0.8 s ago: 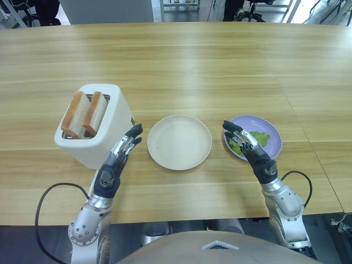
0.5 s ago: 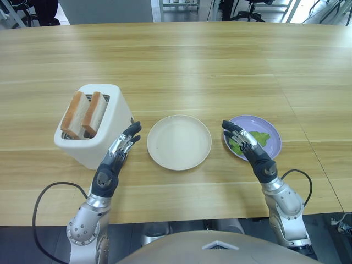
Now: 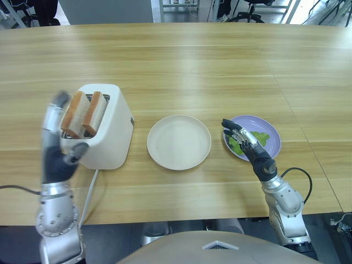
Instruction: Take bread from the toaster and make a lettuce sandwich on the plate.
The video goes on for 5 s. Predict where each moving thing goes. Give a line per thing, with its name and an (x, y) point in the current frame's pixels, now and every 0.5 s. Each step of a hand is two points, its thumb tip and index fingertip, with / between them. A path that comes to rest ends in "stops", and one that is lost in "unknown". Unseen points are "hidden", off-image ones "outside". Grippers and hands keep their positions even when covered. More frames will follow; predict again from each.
bread slice: (76, 117) (76, 117) (77, 111) (78, 106) (41, 34) (160, 93) (188, 133) (181, 154) (178, 154) (178, 151) (178, 151)
green lettuce leaf: (247, 141) (247, 141) (247, 141) (247, 141) (247, 141) (246, 138) (244, 132) (244, 130) (213, 137) (185, 145) (178, 149)
beige plate: (179, 142) (179, 142) (179, 142) (179, 142) (179, 142) (179, 142) (181, 141) (174, 152) stops
left robot hand: (85, 146)/(65, 94) (74, 130)/(28, 103) (76, 123)/(44, 102) (77, 116)/(60, 101) (10, 42)/(13, 26) (147, 93)/(142, 81) (176, 133)/(169, 127) (174, 153)/(164, 142) (129, 134)/(95, 107) (102, 121)/(58, 90) (114, 128)/(84, 109)
right robot hand: (239, 129)/(223, 120) (233, 133)/(216, 125) (234, 129)/(220, 120) (235, 124)/(224, 114) (251, 151)/(261, 123) (246, 147)/(256, 123) (248, 141)/(251, 127) (252, 132)/(252, 122) (221, 136)/(220, 126) (194, 143)/(192, 132) (185, 149)/(182, 137)

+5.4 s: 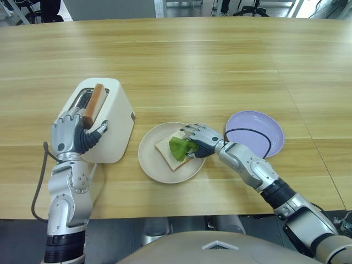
bread slice: (178, 151) (178, 151) (178, 151) (178, 151) (178, 151) (178, 151) (178, 151) (178, 151) (179, 147) (183, 136) (189, 121)
bread slice: (97, 109) (103, 100) (133, 90) (176, 116) (178, 142) (176, 146) (176, 147) (176, 147) (178, 144) (183, 133) (189, 118)
green lettuce leaf: (182, 148) (177, 150) (177, 150) (177, 150) (177, 150) (177, 150) (177, 150) (177, 150) (178, 147) (182, 137) (188, 121)
beige plate: (173, 153) (173, 153) (173, 153) (173, 153) (173, 153) (173, 153) (173, 153) (173, 153) (174, 150) (179, 138) (185, 122)
left robot hand: (107, 121)/(86, 109) (100, 104)/(90, 91) (122, 93)/(117, 78) (164, 115)/(162, 103) (167, 137)/(166, 130) (161, 132)/(150, 114) (151, 121)/(136, 96) (148, 159)/(149, 153) (159, 198)/(162, 192) (161, 177)/(162, 166) (166, 163)/(162, 142)
right robot hand: (187, 156)/(184, 138) (176, 150)/(173, 120) (191, 156)/(186, 113) (210, 193)/(199, 136) (197, 200)/(186, 154) (184, 192)/(176, 159) (185, 170)/(177, 143) (197, 170)/(188, 156) (202, 205)/(196, 201) (192, 185)/(187, 178) (190, 174)/(183, 159)

